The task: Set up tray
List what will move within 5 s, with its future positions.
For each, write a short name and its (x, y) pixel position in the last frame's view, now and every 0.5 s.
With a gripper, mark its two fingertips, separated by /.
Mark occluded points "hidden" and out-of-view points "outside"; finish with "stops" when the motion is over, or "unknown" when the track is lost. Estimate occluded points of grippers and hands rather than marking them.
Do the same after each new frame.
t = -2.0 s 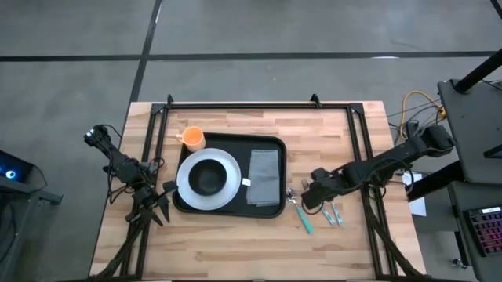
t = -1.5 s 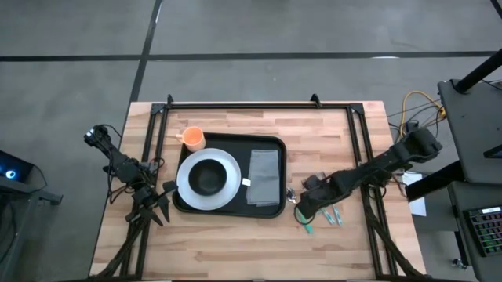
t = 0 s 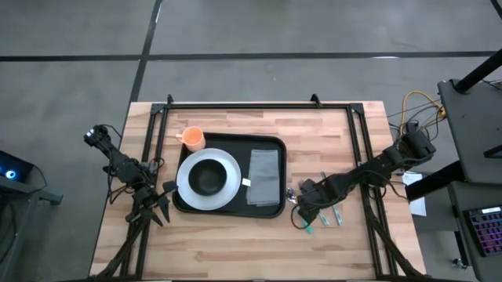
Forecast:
fork with light blue handle: (314, 203) (314, 204) (314, 204) (312, 204) (315, 202) (311, 191) (305, 177) (278, 173) (262, 180) stops
robot's right gripper: (310, 209)/(316, 202) (307, 207)/(314, 201) (312, 208)/(317, 203) (316, 208)/(316, 208) (318, 207)/(318, 206) (314, 203)/(314, 203) (297, 189)/(297, 189) (271, 181)/(271, 181) (261, 183)/(261, 183) stops

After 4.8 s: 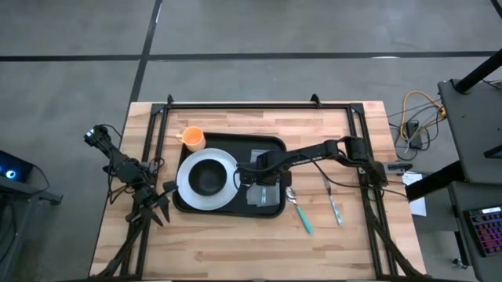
robot's right gripper: (265, 182)/(265, 182) (263, 182)/(266, 182) (256, 181)/(260, 180) (270, 187)/(273, 187) (279, 195)/(283, 194) (293, 204)/(296, 203) (298, 208)/(302, 207) (297, 211)/(300, 210) (299, 215)/(303, 213) stops

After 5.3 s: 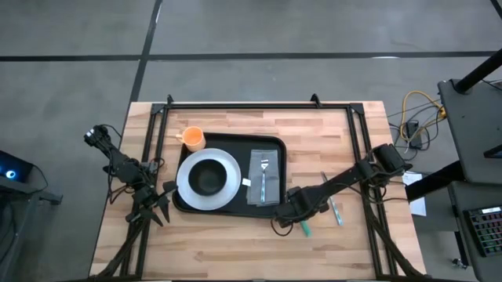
spoon with teal handle: (298, 213) (296, 206) (286, 201) (274, 190) (262, 180) (258, 176) (256, 179) stops
robot's right gripper: (299, 216)/(301, 215) (297, 209)/(298, 209) (286, 201)/(287, 201) (274, 198)/(275, 198) (259, 183)/(261, 183) (256, 179)/(258, 179) (254, 184)/(256, 184) (252, 184)/(257, 185) (250, 180)/(257, 180) (253, 176)/(258, 176) (253, 187)/(259, 185)

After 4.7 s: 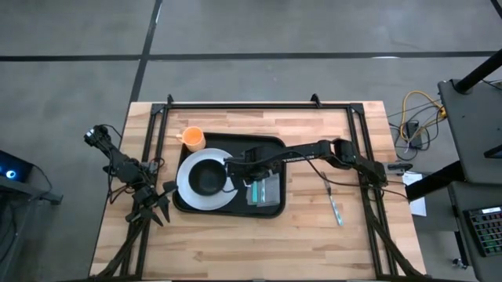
knife with light blue handle: (332, 199) (332, 199) (332, 199) (332, 199) (332, 199) (332, 199) (331, 199) (330, 199) (329, 200) (320, 197) (311, 194)
robot's right gripper: (252, 179)/(257, 177) (268, 189)/(273, 187) (289, 187)/(294, 186) (316, 201)/(321, 200) (329, 201)/(335, 200) (328, 202)/(333, 201) (327, 203)/(332, 201) (328, 203)/(332, 201) (328, 203)/(329, 203) (326, 204)/(326, 204) (316, 200)/(316, 200)

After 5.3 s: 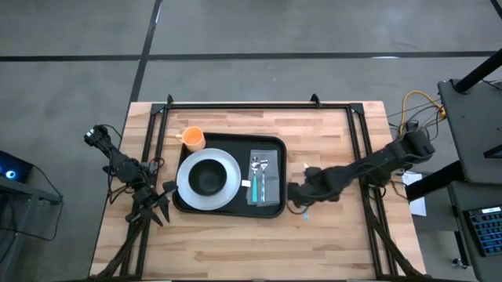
knife with light blue handle: (306, 192) (283, 179) (275, 176) (274, 178) (272, 178) stops
robot's right gripper: (305, 195)/(306, 195) (280, 181)/(280, 181) (274, 180)/(275, 180) (274, 181)/(275, 181) (272, 181)/(272, 181) (272, 181)/(272, 181) (270, 182)/(273, 182) (269, 181)/(273, 181) (262, 177)/(264, 177) (260, 172)/(263, 171) (258, 164)/(261, 162)

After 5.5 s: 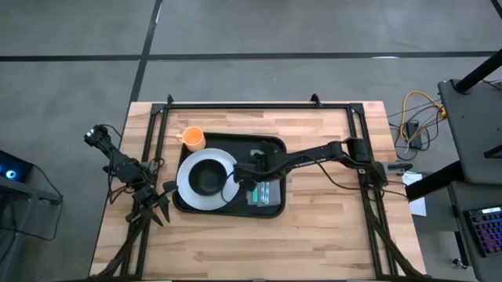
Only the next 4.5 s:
robot's right gripper: (252, 163)/(254, 160) (234, 165)/(233, 161) (271, 156)/(271, 153) (294, 160)/(294, 157) (309, 162)/(309, 159) (320, 171)/(319, 168) (319, 173)/(318, 169) (316, 176)/(315, 173) stops

